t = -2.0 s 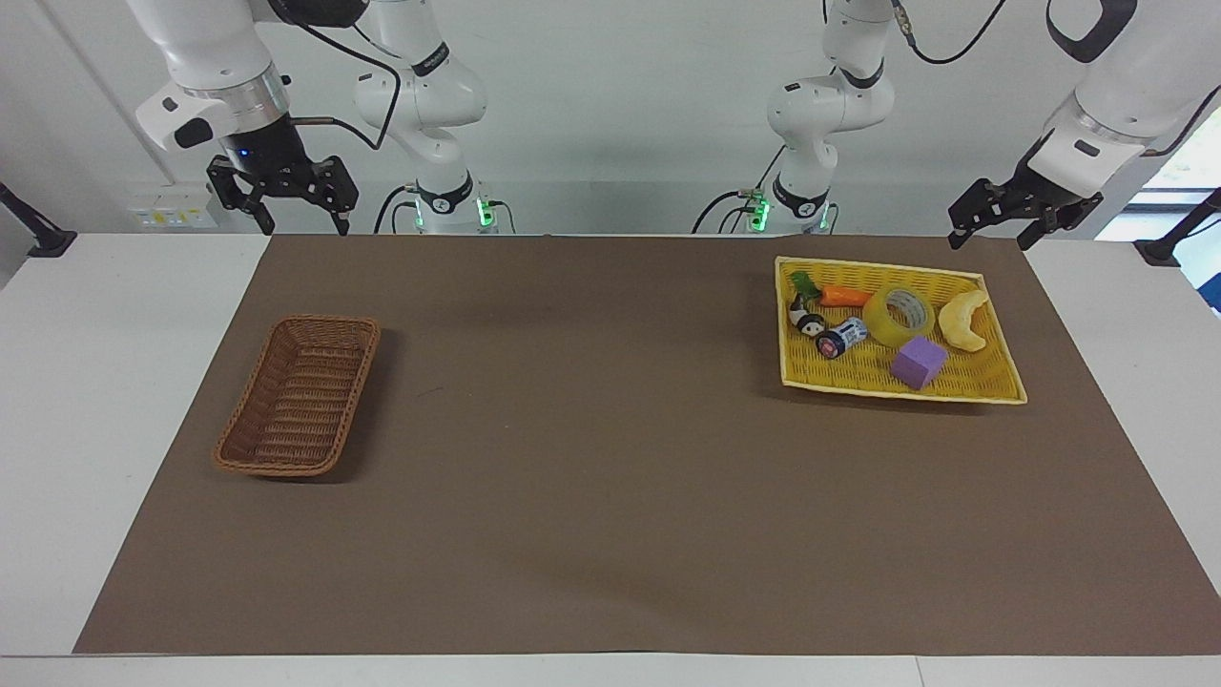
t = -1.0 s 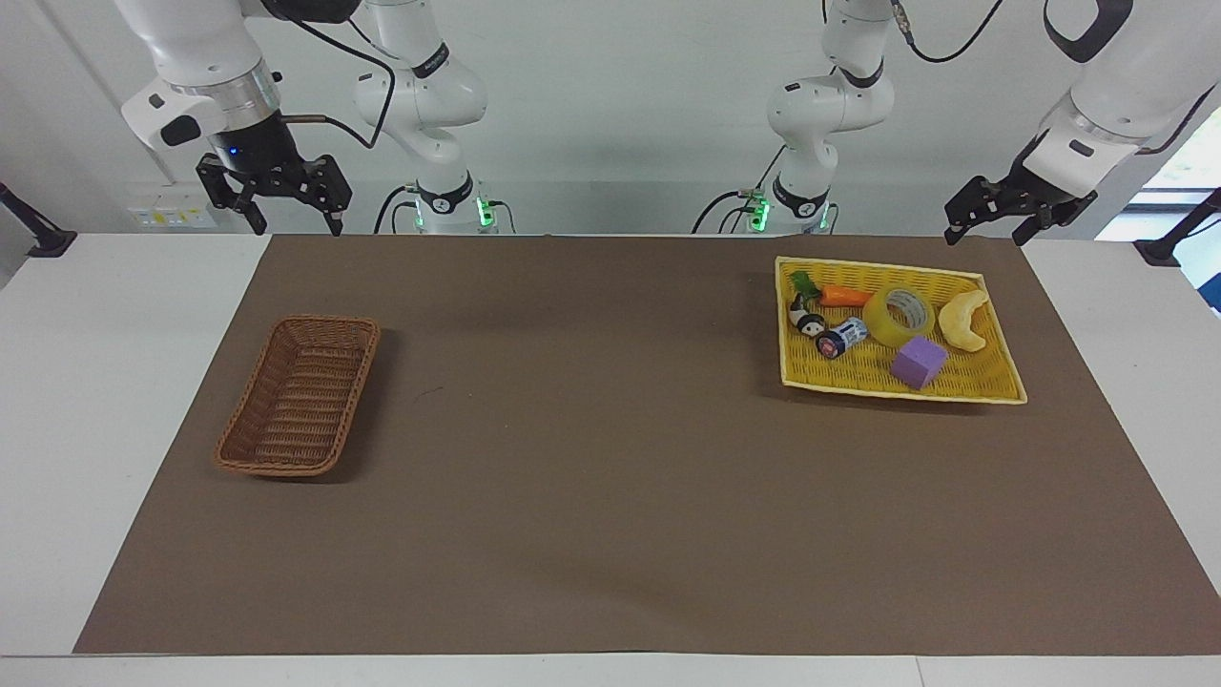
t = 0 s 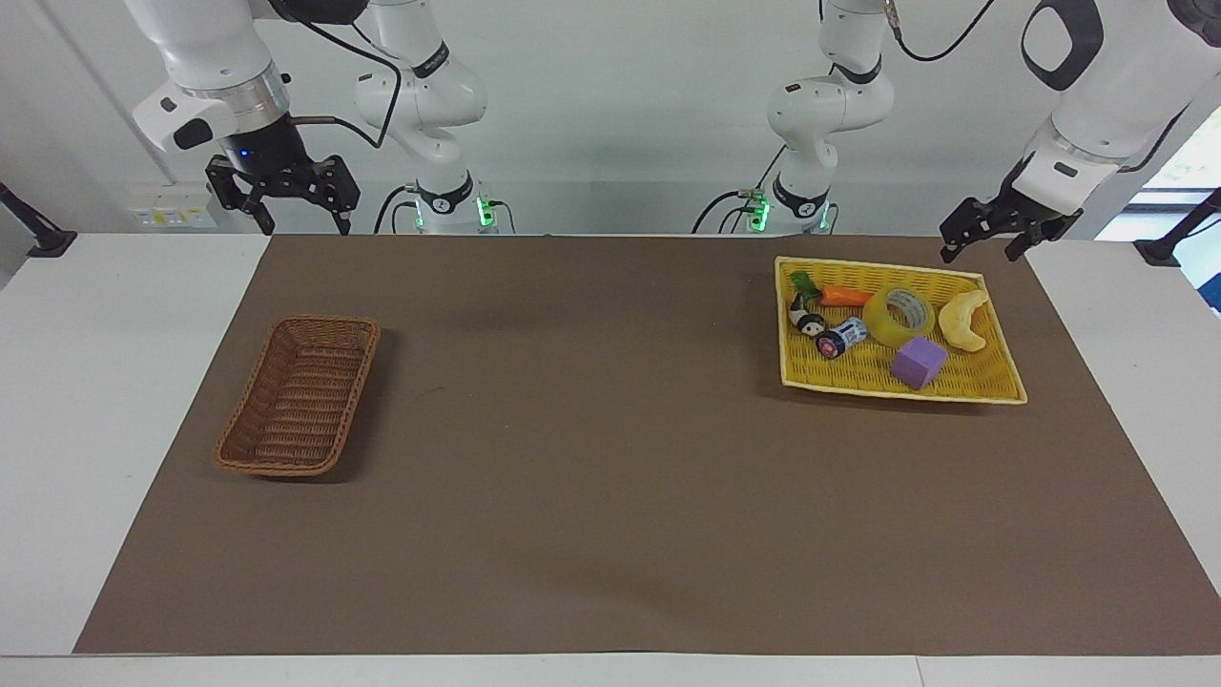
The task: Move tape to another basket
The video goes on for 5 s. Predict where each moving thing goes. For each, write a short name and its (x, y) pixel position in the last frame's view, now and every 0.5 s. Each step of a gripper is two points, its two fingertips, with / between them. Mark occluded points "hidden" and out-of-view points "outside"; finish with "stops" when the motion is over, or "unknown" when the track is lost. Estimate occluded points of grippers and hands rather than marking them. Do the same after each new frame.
yellow tape roll: (899, 315) (899, 315) (899, 315) (899, 315) (913, 302) (937, 288) (829, 291) (752, 268) (684, 256) (654, 252) (646, 250)
robot's left gripper: (940, 274)/(996, 270) (940, 291)/(988, 286) (920, 305)/(959, 304) (906, 316)/(921, 317) (940, 303)/(950, 304) (942, 291)/(952, 291) (846, 295)/(857, 294) (762, 275)/(773, 275) (698, 262)/(709, 263) (665, 257)/(677, 259) (660, 256)/(681, 260)
robot's right gripper: (274, 231)/(345, 232) (275, 232)/(345, 232) (282, 232)/(352, 232) (286, 231)/(356, 231) (334, 231)/(398, 220) (439, 222)/(494, 212) (542, 230)/(592, 225) (617, 244)/(657, 240) (636, 257)/(678, 246) (627, 263)/(665, 246) (633, 252)/(640, 248)

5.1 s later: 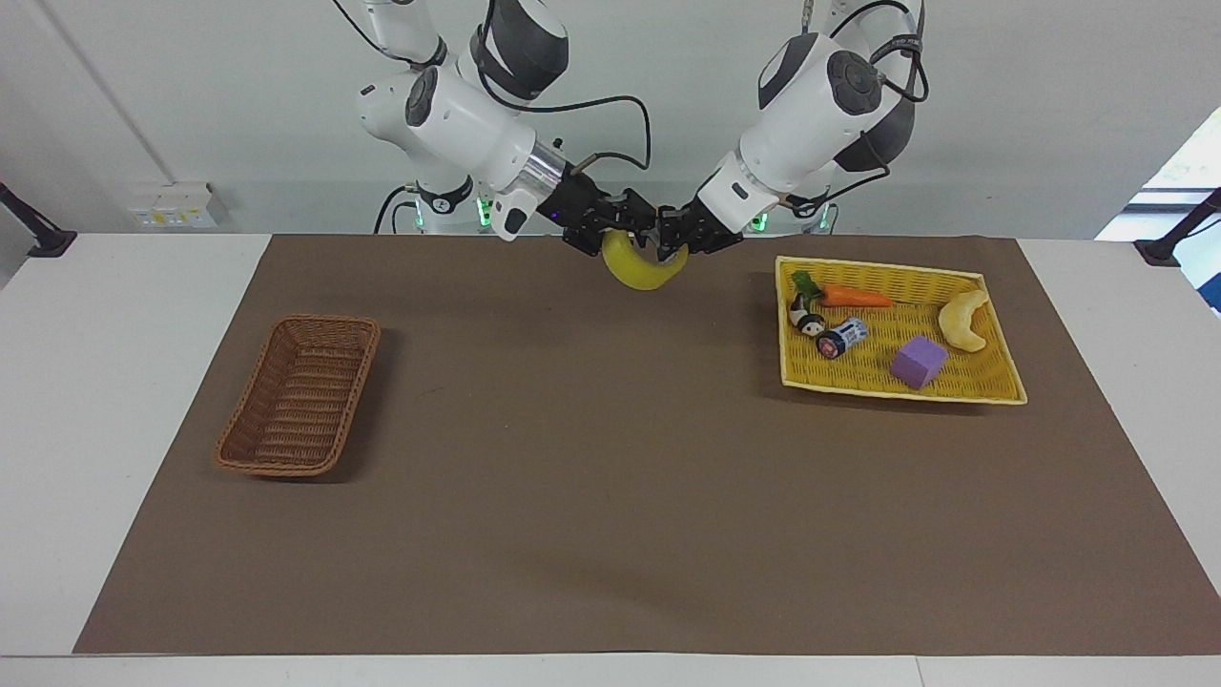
yellow tape roll: (645, 250) (626, 246) (551, 240) (451, 281) (347, 353) (308, 373) (307, 374) (310, 381) (304, 388) (301, 393) (298, 397)
robot's left gripper: (659, 252)/(688, 257) (710, 227)/(753, 236) (796, 256)/(844, 254) (914, 257)/(970, 254) (945, 254)/(1007, 251) stops
robot's right gripper: (628, 252)/(630, 251) (597, 253)/(597, 253) (487, 248)/(487, 248) (369, 274)/(369, 274) (325, 367)/(325, 367) (307, 383)/(307, 383) (308, 384)/(308, 384) (300, 391)/(320, 381) (261, 399)/(304, 381) (243, 394)/(309, 383) (311, 348)/(379, 348)

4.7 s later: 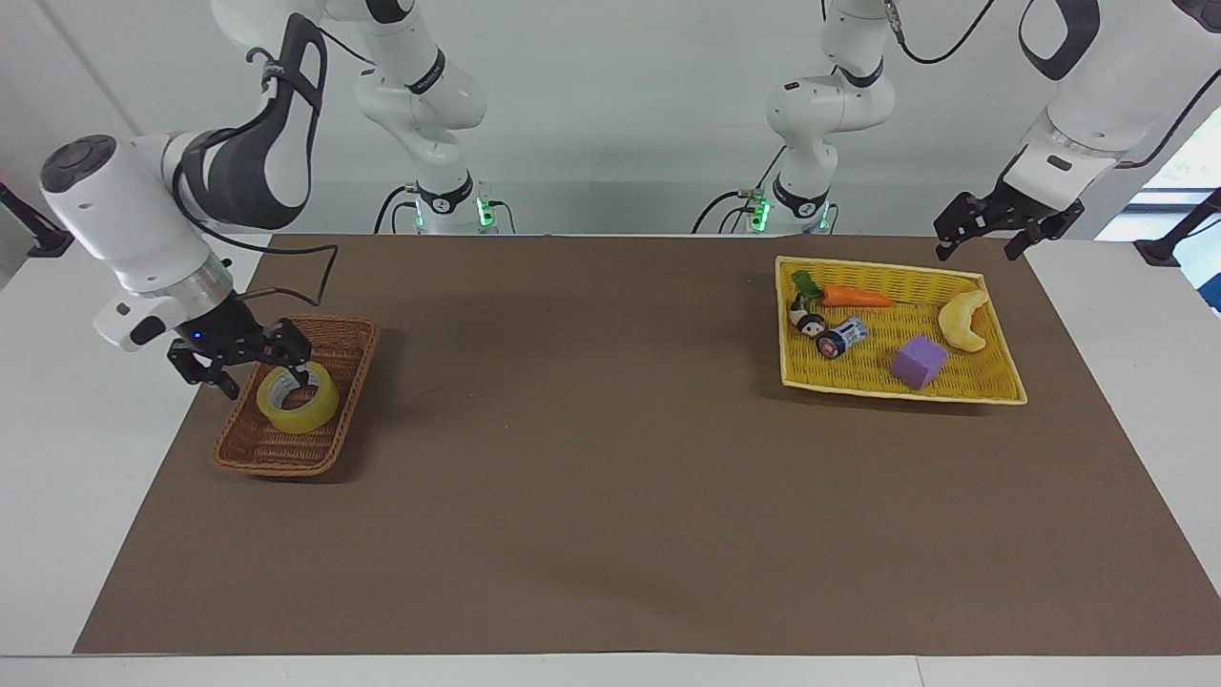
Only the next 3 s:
robot's right gripper: (276, 381)/(344, 376) (304, 306)/(374, 308) (285, 209)/(356, 211) (280, 195)/(353, 196) stops

